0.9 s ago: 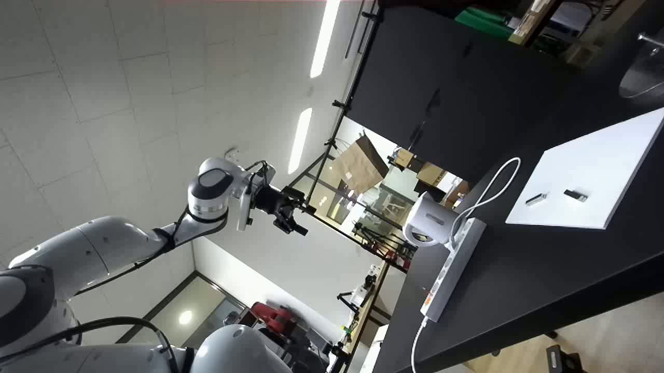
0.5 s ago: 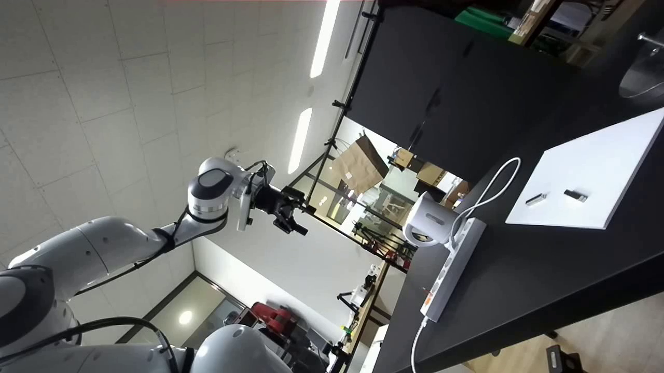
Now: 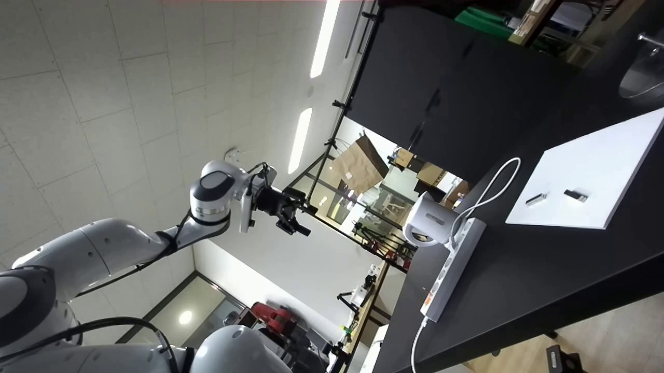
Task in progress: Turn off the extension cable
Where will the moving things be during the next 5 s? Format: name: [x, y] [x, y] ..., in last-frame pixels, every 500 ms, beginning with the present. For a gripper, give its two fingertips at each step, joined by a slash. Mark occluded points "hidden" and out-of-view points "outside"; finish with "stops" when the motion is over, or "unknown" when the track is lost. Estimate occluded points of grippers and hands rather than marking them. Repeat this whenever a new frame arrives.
gripper: [316, 212]/[310, 233] [326, 232]/[320, 251] [340, 259]/[334, 269] [341, 262]/[335, 270] [344, 261]/[342, 264] [378, 257]/[378, 257] [402, 276]/[402, 276] [413, 292]/[413, 292] [421, 300]/[421, 300] stops

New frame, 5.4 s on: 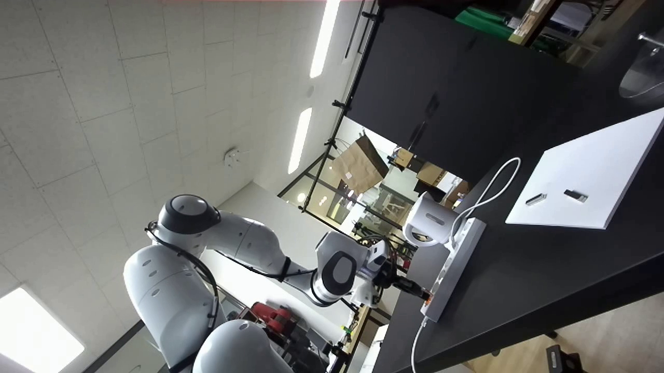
gripper: [429, 297]/[429, 297] [429, 297]/[429, 297] [429, 297]/[429, 297] [429, 297]/[429, 297] [430, 299]/[429, 299] [429, 300]/[429, 300] [430, 301]/[430, 301] [431, 303]/[431, 303] [431, 304]/[431, 304] [417, 290]/[417, 290] [391, 266]/[390, 267]

